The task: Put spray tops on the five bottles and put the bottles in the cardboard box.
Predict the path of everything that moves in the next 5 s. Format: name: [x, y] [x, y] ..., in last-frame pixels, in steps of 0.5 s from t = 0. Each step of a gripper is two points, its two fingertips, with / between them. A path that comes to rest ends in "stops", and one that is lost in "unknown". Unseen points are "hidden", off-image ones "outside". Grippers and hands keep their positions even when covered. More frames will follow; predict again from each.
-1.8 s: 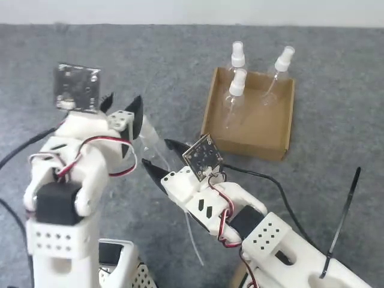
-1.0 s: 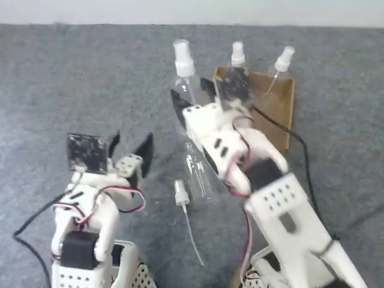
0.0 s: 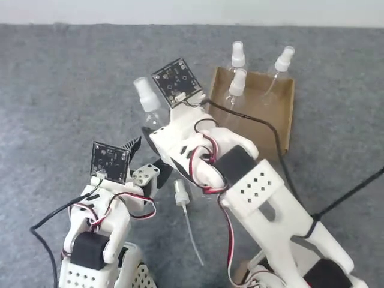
clear bottle with white spray top: [157, 117] [172, 112] [188, 106] [261, 80] [282, 81] [282, 90] [280, 96] [277, 98] [279, 99] stops
right gripper: [142, 127]/[169, 112] [156, 119]/[185, 106] [171, 111]/[200, 100] [244, 77]/[277, 75] [267, 74]/[298, 76] [269, 83]/[297, 86] [267, 91]/[293, 93] [264, 92]/[289, 94] [265, 95]/[293, 96] [266, 94]/[298, 95] [269, 86]/[303, 88]

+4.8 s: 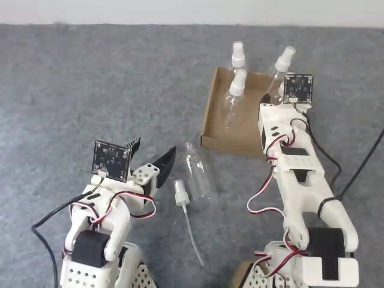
clear plastic bottle: [197, 172] [197, 172] [197, 172] [197, 172] hidden hidden hidden [194, 179] hidden hidden hidden
left gripper: [140, 137]/[176, 146] [141, 137]/[176, 146] [141, 137]/[176, 146] [134, 137]/[170, 144] [114, 135]/[150, 137] [109, 134]/[145, 134] [111, 134]/[147, 135] [114, 134]/[151, 136] [134, 151]/[169, 156] [153, 168]/[187, 177] [159, 173]/[190, 183]
right gripper: [267, 93]/[301, 94] [273, 75]/[307, 78] [270, 66]/[306, 68] [228, 104]/[262, 97] [189, 163]/[217, 148] [186, 180]/[209, 167] [187, 184]/[207, 172] [186, 190]/[205, 177] [247, 186]/[267, 183] [307, 182]/[328, 190] [323, 186]/[344, 195]

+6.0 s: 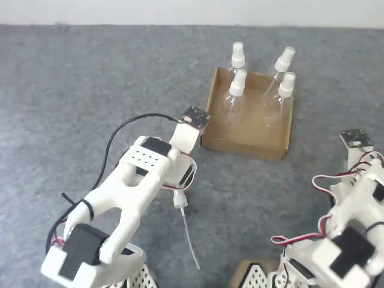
white spray top with tube: [185, 221] [185, 221] [185, 221] [185, 221] [185, 221] [179, 221] [159, 209] [147, 190] [151, 187] [152, 183] [153, 178]
left gripper: [162, 178]/[187, 189] [159, 177]/[186, 188] [157, 177]/[186, 187] [157, 180]/[186, 191] [159, 186]/[186, 197] [164, 192]/[184, 201] [163, 187]/[174, 192] [155, 171]/[167, 177] [155, 166]/[167, 171] [153, 160]/[165, 163] [152, 154]/[164, 156]

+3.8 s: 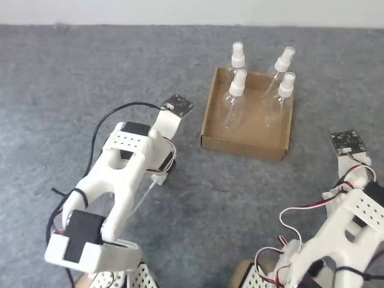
white spray top with tube: [150, 188] [151, 184] [153, 180] [153, 180] [152, 181] [153, 180] [152, 179] [154, 183] [158, 189] [159, 188] [155, 185]
left gripper: [156, 169]/[167, 174] [154, 163]/[166, 166] [152, 157]/[165, 159] [150, 157]/[162, 158] [148, 158]/[161, 159] [149, 157]/[161, 158] [149, 157]/[161, 158] [155, 161]/[167, 164] [164, 169]/[176, 175] [166, 169]/[178, 174] [162, 166]/[174, 172]
right gripper: [328, 196]/[349, 205] [328, 196]/[349, 206] [327, 197]/[348, 206] [327, 197]/[348, 206] [324, 202]/[345, 211] [320, 206]/[341, 215] [327, 200]/[348, 209] [331, 197]/[352, 206] stops

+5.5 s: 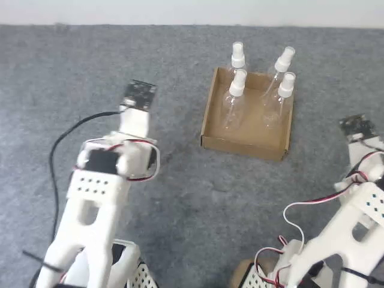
clear plastic bottle: hidden hidden hidden hidden hidden hidden hidden [167, 186] [166, 183] [168, 179] [172, 173]
white spray top with tube: hidden hidden hidden hidden hidden hidden [103, 111] [102, 99] [124, 99] [136, 113] [150, 134]
left gripper: [134, 160]/[148, 163] [124, 163]/[137, 166] [124, 163]/[137, 166] [124, 163]/[137, 166] [123, 161]/[136, 163] [116, 141]/[130, 143] [97, 94]/[114, 95] [87, 70]/[104, 68] [110, 68]/[125, 66] [120, 80]/[135, 79] [134, 105]/[148, 105]
right gripper: [340, 189]/[361, 199] [350, 187]/[370, 200] [338, 187]/[356, 200] [334, 188]/[352, 201] [321, 178]/[340, 188] [262, 149]/[287, 146] [181, 172]/[202, 157] [145, 189]/[164, 167] [142, 184]/[160, 161] [143, 181]/[162, 158] [147, 177]/[169, 153]

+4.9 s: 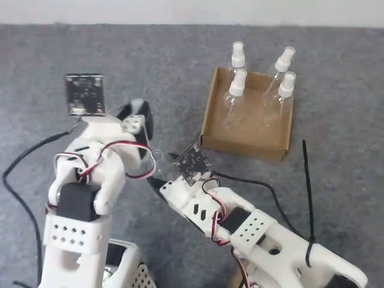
clear plastic bottle: [172, 173] [172, 172] [170, 169] [172, 171] [175, 172] [178, 153] [181, 127] [184, 110] [183, 128] [184, 138] [244, 116]
white spray top with tube: [148, 132] [160, 144] [158, 147] [162, 149] [164, 151] [168, 130] [173, 101] [178, 82] [178, 102] [179, 114] [245, 92]
left gripper: [131, 102]/[146, 101] [145, 116]/[159, 118] [129, 113]/[156, 115] [134, 113]/[157, 116] [141, 116]/[162, 121] [142, 125]/[164, 130] [137, 132]/[162, 137] [135, 137]/[164, 145] [148, 136]/[181, 157] [155, 136]/[193, 164] [154, 137]/[194, 158]
right gripper: [147, 177]/[169, 154] [148, 175]/[169, 152] [149, 166]/[172, 149] [151, 170]/[174, 151] [153, 172]/[175, 152] [156, 151]/[182, 133] [159, 122]/[189, 108] [162, 102]/[195, 91] [159, 118]/[193, 108] [160, 127]/[194, 117] [225, 102]/[259, 97]

